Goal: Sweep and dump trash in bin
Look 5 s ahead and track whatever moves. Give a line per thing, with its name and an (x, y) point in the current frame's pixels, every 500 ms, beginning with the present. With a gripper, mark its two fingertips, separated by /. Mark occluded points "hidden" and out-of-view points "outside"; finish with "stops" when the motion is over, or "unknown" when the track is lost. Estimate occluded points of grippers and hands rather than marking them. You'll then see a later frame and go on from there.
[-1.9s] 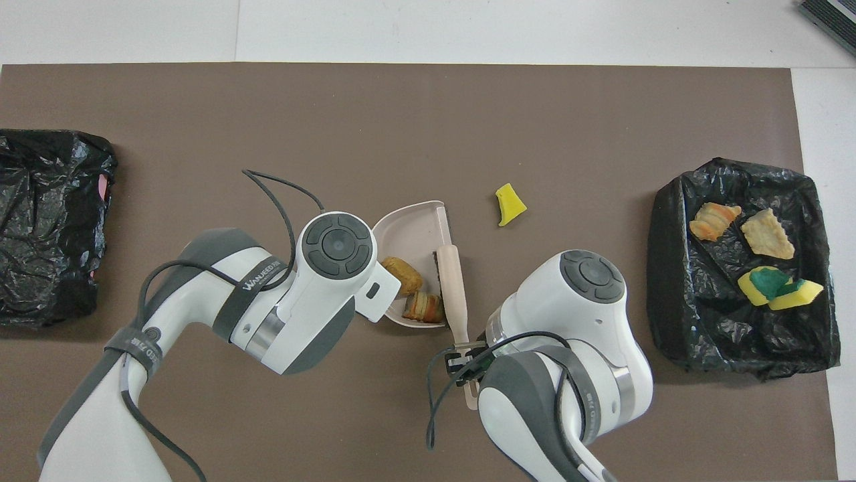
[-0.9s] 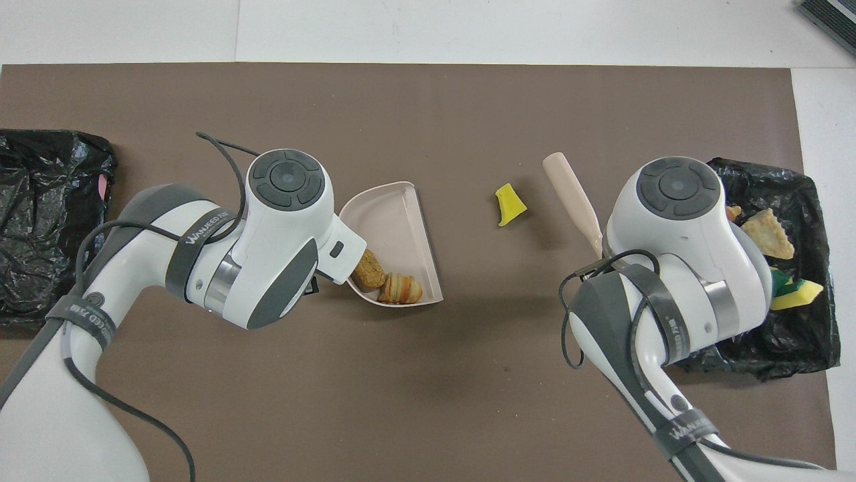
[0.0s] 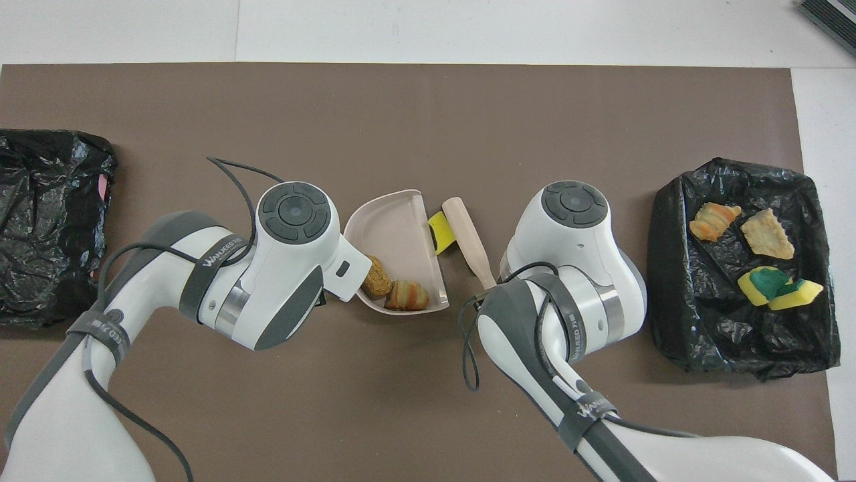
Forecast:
beige dustpan: (380, 254) (381, 252) (368, 240) (299, 210) (198, 197) (101, 218) (27, 237) (7, 236) hidden hidden hidden
beige hand brush: (484, 269) (434, 281) (487, 288) (485, 350) (444, 384) (432, 386) (427, 386) stops
yellow-green sponge piece: (441, 232) (396, 252) (401, 235) (333, 203) (235, 193) (132, 214) (41, 231) hidden hidden (9, 191) (9, 191)
brown nugget: (376, 276) (376, 272) (359, 259) (287, 230) (186, 219) (82, 238) (16, 253) hidden hidden (5, 230) (5, 230)
striped mini croissant: (407, 296) (403, 289) (391, 280) (322, 254) (220, 247) (116, 267) (29, 283) hidden hidden (1, 272) (1, 272)
robot's left gripper: (313, 280)/(309, 263) (320, 274)/(317, 258) (306, 263)/(302, 247) (220, 228)/(217, 210) (108, 216)/(108, 197) outside outside outside outside outside outside
robot's right gripper: (508, 314)/(495, 319) (449, 338)/(435, 339) (525, 343)/(509, 344) (504, 426)/(487, 427) (454, 446)/(438, 447) (442, 443)/(427, 443) (436, 444)/(421, 445) (437, 444)/(422, 444) (444, 431)/(401, 432) (498, 342)/(446, 337) (595, 289)/(539, 287)

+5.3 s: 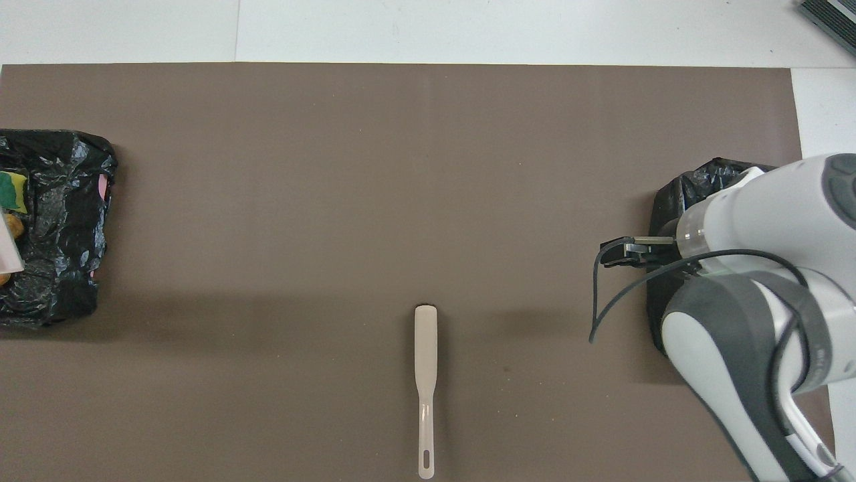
beige dustpan: (5, 248) (54, 207) (134, 202) (245, 205) (374, 223) (419, 222) stops
robot's left gripper: outside outside (85, 272)/(60, 264) (209, 270)/(185, 265) (382, 287)/(363, 285) (414, 272)/(395, 271) (436, 262)/(411, 264) (413, 214)/(356, 224) (284, 189)/(223, 192) (157, 204)/(89, 196) (133, 228)/(63, 219)
robot's right gripper: (669, 263)/(610, 259) (777, 236)/(706, 235) outside/(776, 248) outside/(790, 251) outside/(790, 252) outside/(790, 252) outside/(790, 253) stops

